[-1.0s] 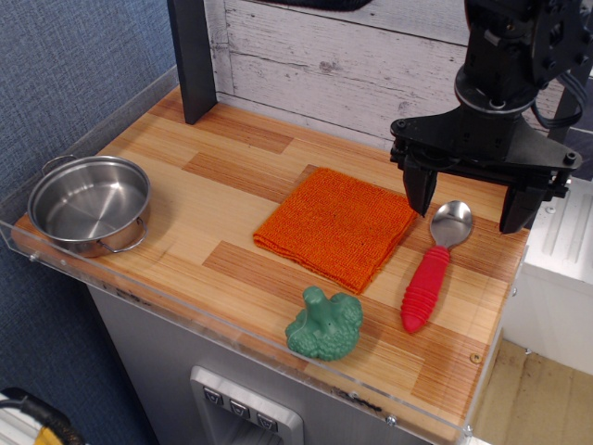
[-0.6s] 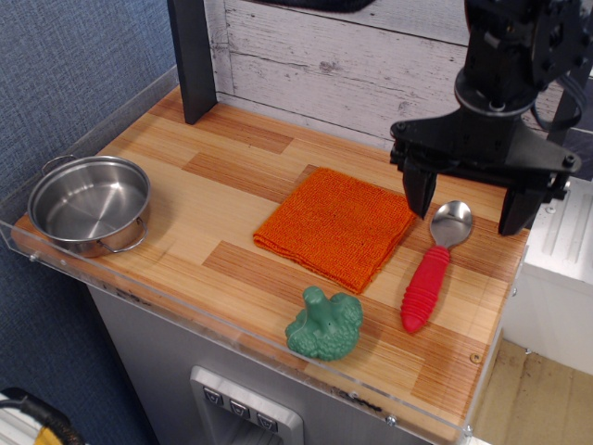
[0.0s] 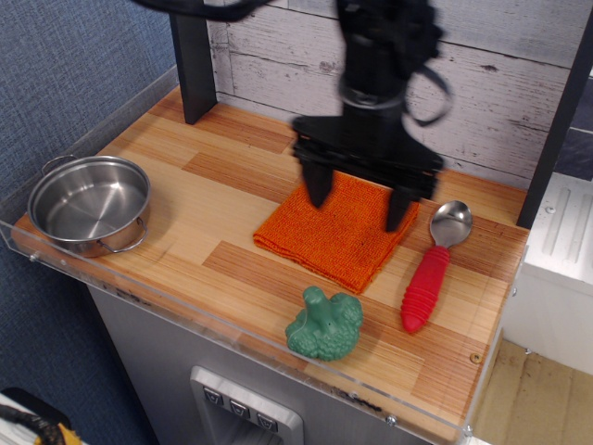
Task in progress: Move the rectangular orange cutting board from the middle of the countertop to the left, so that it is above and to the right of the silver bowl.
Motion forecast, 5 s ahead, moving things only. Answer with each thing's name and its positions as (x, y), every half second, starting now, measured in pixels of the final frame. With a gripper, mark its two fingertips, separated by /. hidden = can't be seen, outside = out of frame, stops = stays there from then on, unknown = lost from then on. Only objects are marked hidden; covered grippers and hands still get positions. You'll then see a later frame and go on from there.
folded orange cloth: (337, 227) (337, 227) (337, 227) (324, 219) (297, 202) (250, 181) (233, 175) (215, 170) (205, 167) stops
black robot gripper: (317, 206)/(392, 231) (300, 214)/(363, 234) (300, 230)/(356, 248) (285, 225)/(339, 243) (258, 207)/(309, 225) (213, 185)/(261, 200) (191, 172)/(241, 187) (169, 159)/(221, 173) (159, 134)/(216, 148) (150, 114)/(214, 128) (123, 121)/(198, 138)

